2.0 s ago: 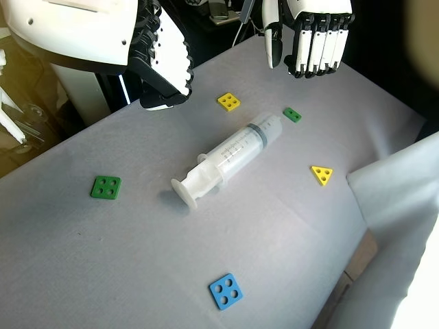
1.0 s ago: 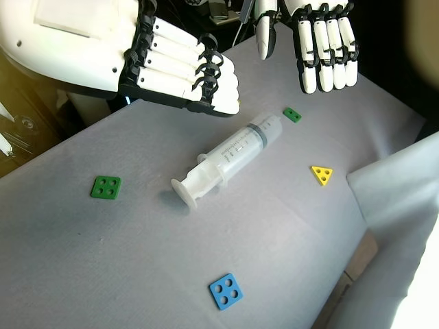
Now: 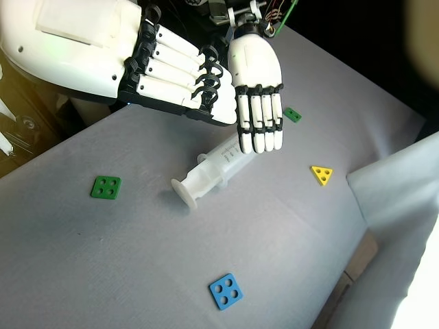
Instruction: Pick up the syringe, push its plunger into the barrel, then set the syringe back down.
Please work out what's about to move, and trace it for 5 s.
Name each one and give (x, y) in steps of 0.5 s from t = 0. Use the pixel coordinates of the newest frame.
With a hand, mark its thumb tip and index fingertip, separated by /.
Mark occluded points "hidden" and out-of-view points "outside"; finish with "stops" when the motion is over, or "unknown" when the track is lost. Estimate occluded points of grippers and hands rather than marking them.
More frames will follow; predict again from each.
large clear plastic syringe: (229, 158) (229, 158) (229, 158) (229, 158) (229, 158) (229, 158) (227, 156) (225, 153) (226, 150) (233, 145) (235, 143)
left robot hand: (167, 36)/(231, 78) (170, 36)/(233, 74) (175, 41)/(236, 92) (181, 48)/(239, 115) (186, 61)/(236, 140) (185, 76)/(229, 166) (182, 89)/(220, 184) (177, 102)/(211, 201) (176, 116)/(203, 213) (177, 135)/(196, 216) (192, 136)/(203, 210)
right robot hand: (219, 110)/(246, 152) (218, 125)/(250, 166) (218, 133)/(251, 174) (219, 139)/(250, 182) (218, 141)/(250, 184) (218, 142)/(249, 184) (220, 140)/(247, 179) (222, 136)/(245, 172) (226, 132)/(248, 168) (233, 126)/(258, 165) (235, 124)/(261, 164)

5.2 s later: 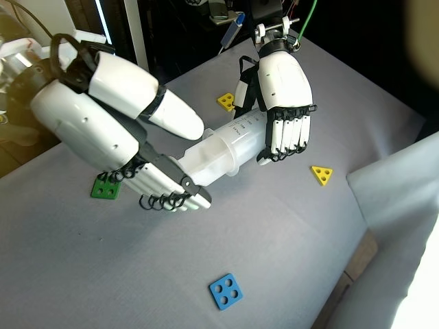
large clear plastic syringe: (235, 143) (240, 142) (247, 141) (257, 137) (270, 131) (261, 131) (248, 131) (243, 133) (238, 138) (235, 141) (235, 151)
left robot hand: (202, 132)/(210, 204) (222, 132)/(225, 201) (237, 137)/(235, 203) (254, 131)/(250, 195) (274, 113)/(271, 177) (266, 111)/(267, 179) (231, 90)/(258, 171) (195, 63)/(243, 134) (164, 48)/(221, 90) (158, 34)/(219, 62) (162, 30)/(224, 56)
right robot hand: (235, 124)/(260, 164) (238, 124)/(264, 164) (243, 125)/(270, 163) (247, 124)/(275, 161) (251, 122)/(278, 160) (242, 122)/(268, 161) (233, 121)/(259, 162) (230, 123)/(252, 163) (225, 129)/(242, 166) (222, 132)/(237, 166) (211, 135)/(241, 174)

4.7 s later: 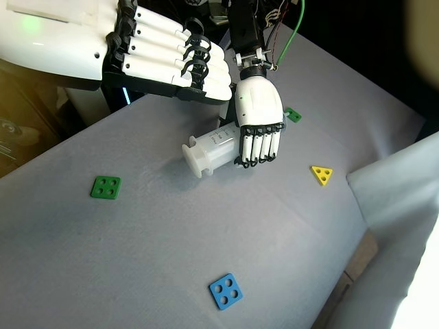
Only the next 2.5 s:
large clear plastic syringe: (235, 141) (236, 158) stops
left robot hand: (162, 29)/(224, 55) (162, 30)/(225, 58) (162, 30)/(225, 58) (156, 36)/(204, 77) (147, 37)/(184, 84) (133, 30)/(165, 76)
right robot hand: (222, 132)/(237, 165) (204, 138)/(244, 180) (181, 123)/(253, 183) (218, 102)/(256, 149) (243, 78)/(260, 113) (249, 52)/(268, 73)

